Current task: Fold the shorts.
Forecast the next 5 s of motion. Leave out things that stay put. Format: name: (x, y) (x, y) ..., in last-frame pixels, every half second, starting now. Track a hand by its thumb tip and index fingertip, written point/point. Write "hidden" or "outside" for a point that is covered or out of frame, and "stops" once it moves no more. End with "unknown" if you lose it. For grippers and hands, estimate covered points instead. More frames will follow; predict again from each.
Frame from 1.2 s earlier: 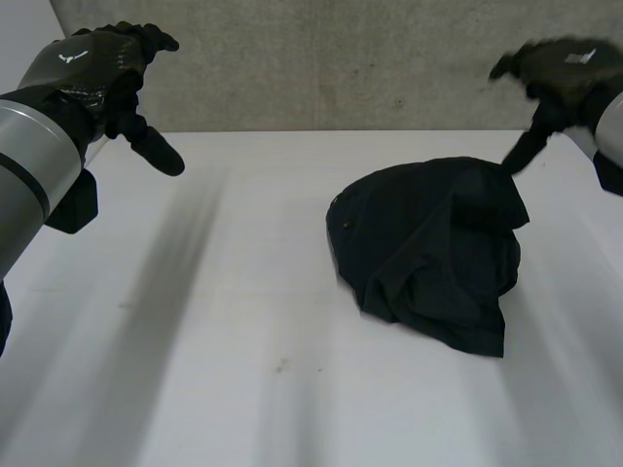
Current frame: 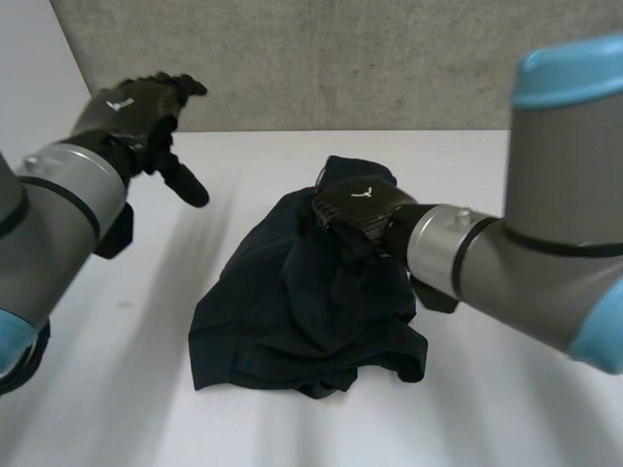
dark shorts: (311, 289) (316, 295) (309, 231) (303, 153) (320, 171) (291, 101) (325, 240) (357, 269) (369, 246) (372, 246) (390, 257)
left robot hand: (201, 200)/(203, 91) (256, 281)/(270, 210) (223, 202)/(240, 154) (160, 60)/(176, 23) (202, 82)/(213, 37) (189, 97)/(195, 60) (222, 287)/(234, 251) (261, 235)/(275, 190) (284, 191)/(300, 121) (268, 252)/(287, 162) (261, 287)/(276, 197)
right robot hand: (339, 294)/(303, 224) (376, 242)/(351, 202) (434, 162)/(411, 130) (480, 89)/(456, 53) (430, 103)/(417, 65) (428, 108)/(413, 64) (443, 270)/(426, 237) (466, 270)/(451, 233) (468, 208)/(454, 151) (487, 255)/(477, 197) (475, 258)/(460, 221)

